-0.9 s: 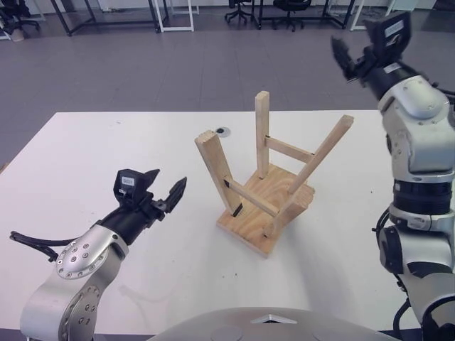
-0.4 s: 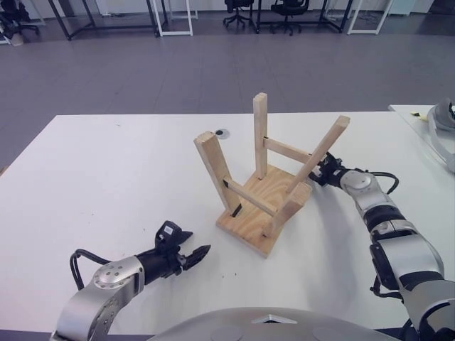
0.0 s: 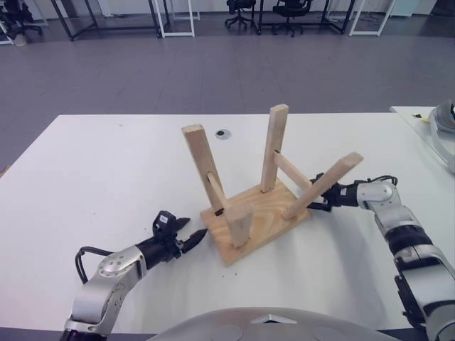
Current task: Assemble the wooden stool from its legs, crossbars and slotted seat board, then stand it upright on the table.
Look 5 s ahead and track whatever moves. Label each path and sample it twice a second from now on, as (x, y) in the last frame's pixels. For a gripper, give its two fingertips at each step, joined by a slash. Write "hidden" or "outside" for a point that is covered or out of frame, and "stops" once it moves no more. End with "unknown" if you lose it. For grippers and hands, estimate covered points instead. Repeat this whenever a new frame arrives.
wooden stool: (259, 190) (243, 190) (242, 190) (232, 171) (231, 181) (231, 181) (226, 174) (225, 160) (220, 159) (216, 162) (212, 159)
left gripper: (190, 219)/(207, 229) (151, 222)/(171, 227) (166, 225)/(184, 235) (152, 203)/(172, 215) (144, 196)/(166, 210) (157, 207)/(171, 227) (160, 182)/(175, 198) (149, 156)/(161, 157) (146, 142)/(154, 131) (151, 136)/(158, 121) (148, 131)/(156, 116)
right gripper: (301, 183)/(298, 204) (299, 210)/(291, 231) (296, 212)/(290, 234) (297, 191)/(294, 211) (297, 185)/(295, 206) (284, 200)/(282, 221) (285, 186)/(280, 203) (294, 149)/(288, 151) (286, 138)/(279, 130) (274, 145)/(267, 134) (267, 150)/(258, 137)

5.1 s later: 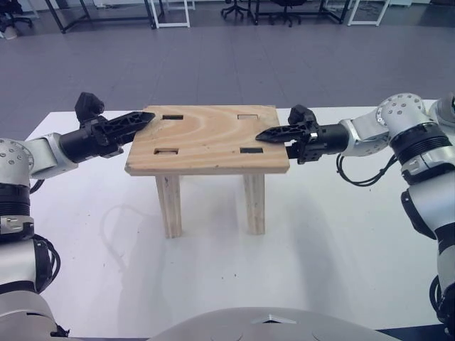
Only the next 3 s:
wooden stool: (211, 158) (212, 156) (227, 143) stops
left gripper: (147, 131)/(155, 115) (134, 140)/(141, 132) (112, 60)/(149, 68) (149, 47)/(193, 68) (133, 50)/(180, 68) (115, 92)/(164, 100) (97, 144)/(148, 141)
right gripper: (265, 152)/(256, 138) (264, 151)/(259, 125) (286, 117)/(278, 102) (293, 14)/(264, 20) (286, 56)/(253, 67) (313, 86)/(275, 96) (347, 113)/(306, 120)

